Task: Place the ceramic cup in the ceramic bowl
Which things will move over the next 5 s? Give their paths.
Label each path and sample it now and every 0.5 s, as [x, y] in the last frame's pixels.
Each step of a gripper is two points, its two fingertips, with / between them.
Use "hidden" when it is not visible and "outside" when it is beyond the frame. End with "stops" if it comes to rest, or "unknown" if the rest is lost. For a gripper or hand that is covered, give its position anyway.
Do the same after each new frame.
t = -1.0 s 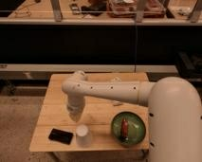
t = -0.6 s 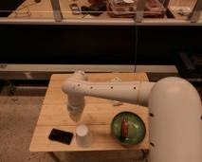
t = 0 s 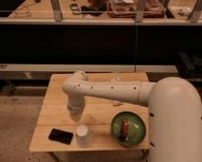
robot's right gripper: [77, 119]/[75, 121] [77, 119]/[75, 121] [78, 119]/[75, 121] [77, 116]/[76, 117] [83, 111]/[77, 118] [93, 108]/[77, 125] [92, 114]/[74, 129] [93, 116]/[76, 132] [89, 120]/[72, 138] [89, 125]/[75, 140] [83, 131]/[79, 136]

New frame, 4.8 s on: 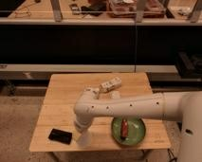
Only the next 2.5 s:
white ceramic cup: [84, 136] [89, 130] [105, 120] [124, 116] [131, 120] [132, 123]
robot's right gripper: [85, 128]/[77, 138] [85, 128]/[84, 129] [101, 113]/[100, 114] [125, 109]/[122, 111] [136, 111]/[123, 120] [140, 111]/[124, 122]

